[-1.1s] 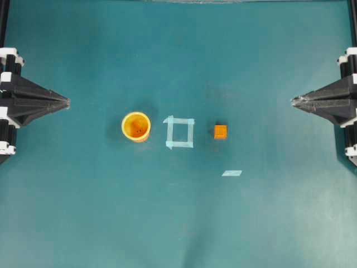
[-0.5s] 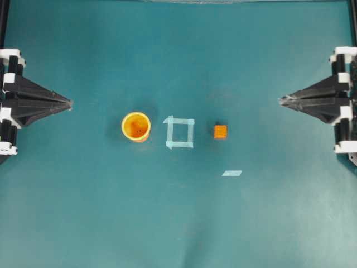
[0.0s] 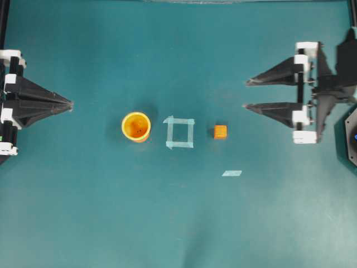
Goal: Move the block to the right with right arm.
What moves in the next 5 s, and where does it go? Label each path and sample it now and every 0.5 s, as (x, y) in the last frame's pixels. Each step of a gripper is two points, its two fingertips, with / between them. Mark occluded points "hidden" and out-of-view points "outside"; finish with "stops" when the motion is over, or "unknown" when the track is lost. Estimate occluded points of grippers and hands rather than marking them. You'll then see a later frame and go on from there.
orange block: (220, 132) (220, 132) (220, 132) (220, 132) (220, 132) (220, 131) (220, 130) (231, 123) (260, 120) (303, 118) (326, 121)
right gripper: (245, 83)/(243, 106) (218, 99)/(217, 120) (213, 119)/(213, 139) (215, 122)/(215, 141) (217, 121)/(217, 139) (218, 121)/(217, 138) (219, 121)/(218, 137) (229, 116)/(228, 132) (259, 112)/(257, 129) (303, 108)/(301, 127) (325, 111)/(324, 130)

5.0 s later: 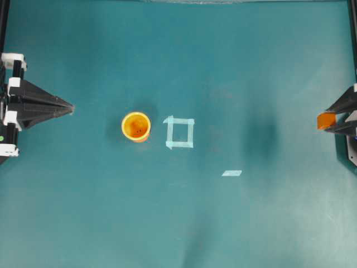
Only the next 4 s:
orange block: (326, 121) (338, 121) (344, 122) (348, 122) stops
right gripper: (326, 111)/(324, 130) (337, 111)/(335, 131) (343, 111)/(341, 131) (346, 112)/(345, 132) stops

